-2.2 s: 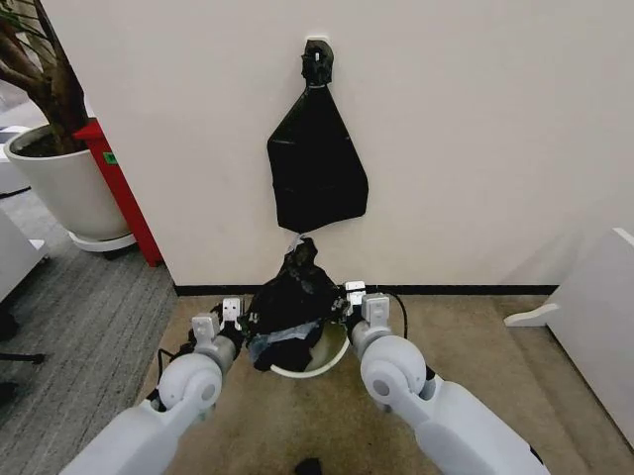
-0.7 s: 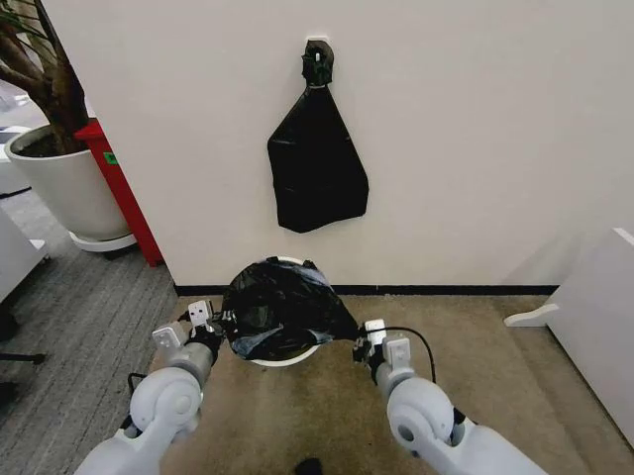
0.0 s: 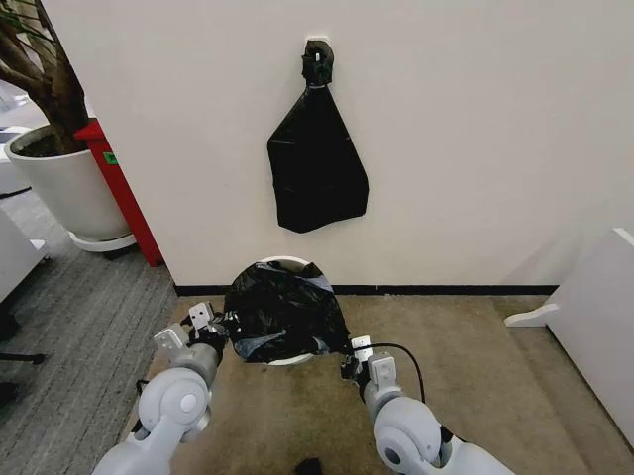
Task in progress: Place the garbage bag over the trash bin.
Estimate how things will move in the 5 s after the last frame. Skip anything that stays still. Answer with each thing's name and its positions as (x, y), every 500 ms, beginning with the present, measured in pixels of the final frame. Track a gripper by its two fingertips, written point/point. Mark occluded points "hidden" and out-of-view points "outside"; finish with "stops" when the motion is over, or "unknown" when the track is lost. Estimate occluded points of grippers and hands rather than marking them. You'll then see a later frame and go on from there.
black garbage bag: (284, 313) (282, 310) (281, 307) (283, 303) (286, 298) (288, 295) (288, 298) (288, 301) (284, 302) (290, 319) (301, 341)
round trash bin: (281, 311) (276, 312) (275, 309) (277, 304) (279, 299) (281, 295) (282, 297) (282, 298) (278, 300) (284, 318) (295, 339)
robot's left gripper: (233, 307)/(234, 306) (226, 313)/(227, 312) (223, 309)/(224, 308) (232, 301)/(232, 301) (232, 297)/(233, 297) (232, 295)/(233, 294) (235, 297)/(236, 296) (247, 315)/(247, 315) (235, 312)/(235, 312) (239, 315)/(239, 315) (252, 337)/(253, 337)
robot's right gripper: (348, 343)/(348, 343) (368, 304)/(349, 307) (369, 313)/(332, 309) (352, 319)/(316, 310) (340, 334)/(304, 326) (339, 341)/(301, 335) (343, 344)/(306, 340) (351, 341)/(315, 337) (345, 341)/(307, 339) (353, 315)/(311, 321) (344, 251)/(313, 277)

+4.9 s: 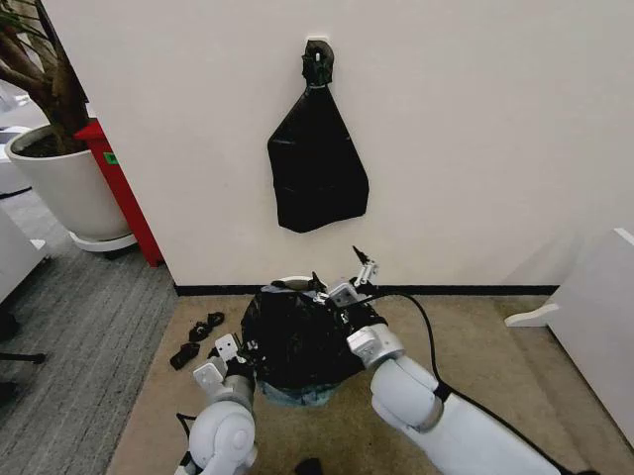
black garbage bag: (301, 341) (300, 340) (298, 339) (306, 343) (309, 343) (306, 343) (300, 335) (292, 320) (284, 306) (278, 297) (279, 299)
round trash bin: (295, 339) (295, 339) (294, 337) (302, 344) (306, 345) (304, 345) (299, 336) (291, 322) (284, 307) (278, 298) (279, 300)
robot's left gripper: (252, 336)/(252, 335) (252, 335)/(252, 335) (251, 334)/(252, 334) (254, 341)/(255, 341) (254, 338)/(255, 338) (253, 329)/(253, 329) (252, 333)/(253, 332) (245, 325)/(246, 325) (243, 312)/(244, 312) (236, 308)/(237, 308) (236, 309)/(237, 309)
robot's right gripper: (350, 248)/(316, 272) (337, 265)/(308, 293) (339, 269)/(311, 297) (344, 245)/(316, 271) (358, 245)/(332, 270) (361, 247)/(338, 271) (356, 241)/(331, 265) (348, 201)/(311, 224) (373, 282)/(332, 287) (367, 323)/(327, 328) (364, 332)/(326, 338)

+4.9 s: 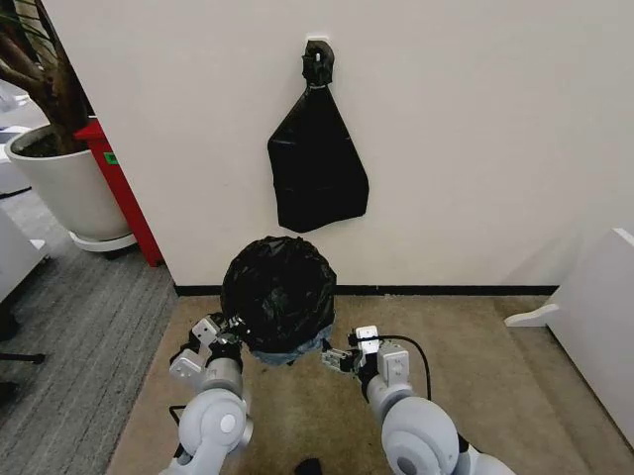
black garbage bag: (278, 299) (281, 301) (285, 300) (286, 297) (283, 296) (282, 299) (291, 305) (296, 309) (298, 310) (299, 313) (300, 316)
round trash bin: (278, 300) (281, 302) (285, 301) (287, 298) (284, 296) (282, 300) (291, 306) (296, 310) (298, 311) (299, 314) (300, 317)
robot's left gripper: (236, 310)/(236, 309) (238, 311)/(239, 310) (240, 311)/(241, 311) (245, 312)/(245, 312) (241, 311)/(242, 310) (239, 310)/(239, 310) (248, 307)/(248, 307) (251, 311)/(252, 310) stops
robot's right gripper: (365, 332)/(326, 338) (364, 336)/(325, 342) (356, 334)/(317, 341) (361, 335)/(325, 342) (362, 338)/(326, 346) (355, 334)/(312, 344) (314, 279)/(288, 287) (292, 295)/(291, 295) (285, 301)/(285, 301) (287, 296)/(287, 296) (302, 285)/(302, 285)

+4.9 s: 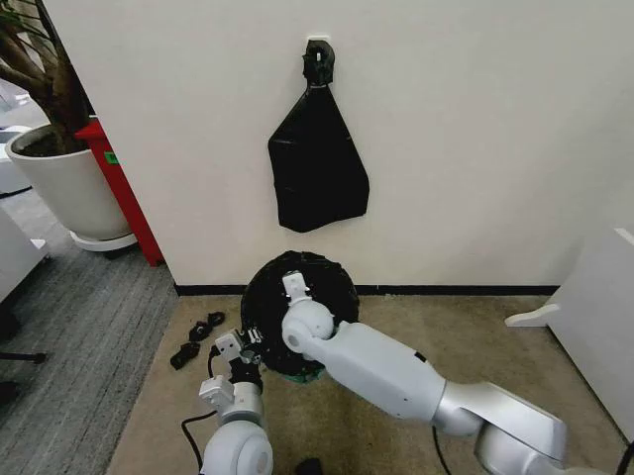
black garbage bag: (300, 316) (301, 316) (301, 316) (301, 317) (302, 320) (297, 321) (291, 323) (297, 318) (305, 319) (309, 324) (315, 328)
round trash bin: (300, 317) (301, 317) (301, 317) (301, 318) (302, 321) (297, 322) (291, 324) (297, 319) (305, 320) (309, 325) (315, 328)
robot's left gripper: (250, 315)/(251, 315) (251, 312)/(251, 312) (251, 315)/(252, 314) (251, 315)/(252, 315) (252, 315)/(253, 315) (245, 310)/(245, 310) (244, 311)/(245, 311) (251, 306)/(251, 306) (258, 307)/(258, 307) (258, 307)/(259, 306) (264, 312)/(265, 312)
robot's right gripper: (295, 282)/(295, 282) (280, 303)/(280, 303) (301, 283)/(301, 284) (280, 306)/(280, 306) (287, 286)/(286, 287) (274, 280)/(252, 288) (316, 215)/(274, 235) (329, 210)/(321, 246) (327, 224)/(321, 256) (331, 232)/(326, 262) (331, 240)/(325, 269)

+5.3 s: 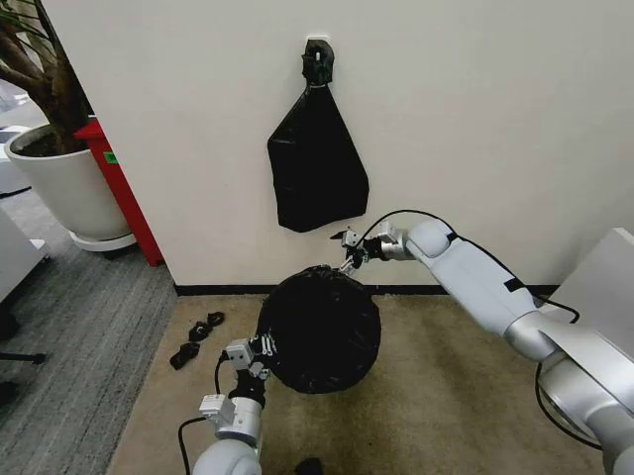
black garbage bag: (319, 330) (309, 320) (308, 320) (307, 320) (307, 328) (311, 346) (314, 357) stops
round trash bin: (319, 330) (309, 320) (308, 320) (307, 321) (307, 329) (311, 348) (314, 359) stops
robot's left gripper: (267, 317)/(268, 317) (259, 311)/(259, 311) (257, 313)/(257, 313) (252, 321)/(252, 321) (271, 348)/(271, 348) (268, 367)/(268, 367) (262, 363)/(276, 351) (241, 374)/(270, 351) (226, 372)/(257, 348) (202, 293)/(240, 286) (201, 279)/(239, 276)
robot's right gripper: (331, 239)/(325, 268) (326, 234)/(319, 264) (324, 217)/(315, 249) (372, 196)/(343, 216) (399, 243)/(359, 254) (384, 249)/(345, 264) (377, 253)/(339, 270) (372, 253)/(335, 270) (372, 254)/(333, 272) (426, 241)/(383, 249) (435, 259)/(393, 262)

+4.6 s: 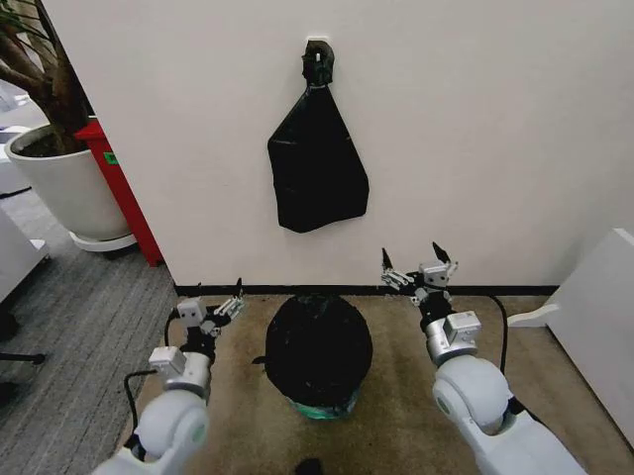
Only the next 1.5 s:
robot's right gripper: (432, 243)/(390, 249) (435, 259)/(393, 262) stops

